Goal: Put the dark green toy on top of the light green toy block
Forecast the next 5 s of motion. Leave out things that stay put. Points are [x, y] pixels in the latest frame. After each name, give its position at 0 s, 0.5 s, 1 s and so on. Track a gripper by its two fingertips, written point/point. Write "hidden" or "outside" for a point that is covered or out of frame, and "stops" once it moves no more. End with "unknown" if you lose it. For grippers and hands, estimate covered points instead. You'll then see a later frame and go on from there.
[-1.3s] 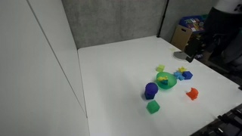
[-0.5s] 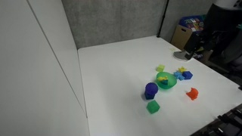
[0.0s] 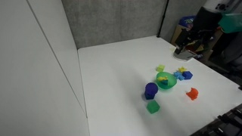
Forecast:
dark green toy: [165, 82] [165, 82] [165, 82] [165, 82] [165, 82] [165, 82] [165, 82] [162, 79] [158, 76] [161, 69] [163, 64]
gripper: [194, 50]/[178, 53] [186, 57]/[173, 59] [178, 64]/[167, 67] [176, 71]/[165, 74] [175, 74]/[164, 77] [173, 79]/[163, 81] [171, 82]/[161, 84] [165, 82]/[161, 83] [161, 75]/[159, 76] [161, 68]/[159, 68] [166, 64]/[164, 64]

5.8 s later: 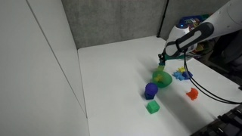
gripper: [164, 62]/[162, 62] [163, 63]/[161, 63] [162, 62]/[160, 62] [161, 63]/[160, 63] [162, 63]/[160, 63] [163, 63]/[160, 64] [167, 62]/[159, 62] [167, 56]/[157, 56] [169, 54]/[158, 54] [177, 53]/[165, 53] [188, 46]/[175, 47]

